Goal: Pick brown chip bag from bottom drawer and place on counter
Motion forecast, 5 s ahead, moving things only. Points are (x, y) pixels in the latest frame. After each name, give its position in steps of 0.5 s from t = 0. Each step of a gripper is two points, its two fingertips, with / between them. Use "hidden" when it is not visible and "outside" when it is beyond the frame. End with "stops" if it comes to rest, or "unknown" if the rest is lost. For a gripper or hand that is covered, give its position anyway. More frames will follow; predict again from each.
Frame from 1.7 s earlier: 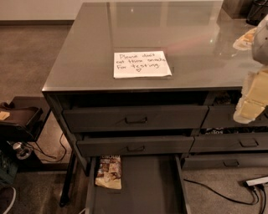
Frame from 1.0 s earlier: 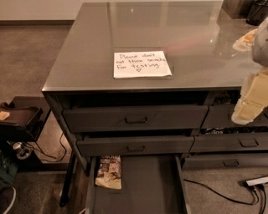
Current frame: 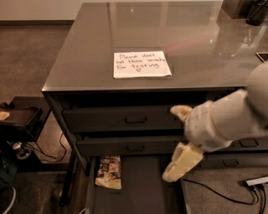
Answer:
robot gripper: (171, 110)/(165, 179) (159, 121)/(148, 180) (149, 130)/(141, 184) (142, 138)/(138, 189) (134, 147)/(135, 194) (134, 150)/(136, 196) (134, 153)/(137, 198) (130, 160)/(130, 203) (125, 165)/(124, 206) (123, 168)/(120, 208) (126, 167)/(120, 204)

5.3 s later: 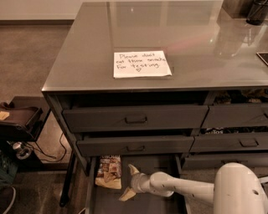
brown chip bag: (109, 170) (109, 170) (109, 170) (109, 170) (109, 170) (109, 170) (108, 169) (108, 169) (112, 174) (119, 181) (123, 185)
robot gripper: (129, 165)/(120, 200) (129, 164)/(119, 198) (128, 162)/(117, 194) (123, 158)/(111, 189) (121, 157)/(109, 185) (120, 157)/(108, 183) (119, 158)/(107, 181) (114, 161)/(108, 176) (117, 168)/(113, 179) (122, 176)/(119, 186) (127, 180)/(124, 190)

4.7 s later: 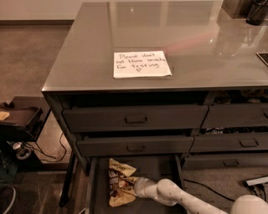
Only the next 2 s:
brown chip bag: (121, 183) (124, 185) (128, 187) (130, 187) (131, 181)
robot gripper: (124, 179)/(121, 189) (128, 181)/(125, 191) (132, 183)/(128, 193) (135, 182)/(131, 193) (136, 176)/(132, 188)

